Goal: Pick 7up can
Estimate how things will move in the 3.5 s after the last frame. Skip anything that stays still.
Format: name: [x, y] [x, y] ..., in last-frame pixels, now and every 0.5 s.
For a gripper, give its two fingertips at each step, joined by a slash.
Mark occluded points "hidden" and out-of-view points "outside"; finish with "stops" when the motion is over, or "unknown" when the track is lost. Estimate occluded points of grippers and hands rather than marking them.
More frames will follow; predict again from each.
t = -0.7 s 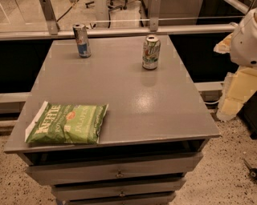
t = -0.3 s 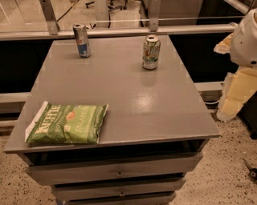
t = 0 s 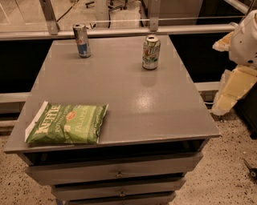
robot gripper: [215, 112]/[214, 47] [189, 99]/[199, 46] [167, 87]/[185, 43] [156, 78]/[171, 44] [146, 69]/[157, 45] [140, 65]/[150, 44] [138, 59]/[146, 44] [139, 54]/[144, 45]

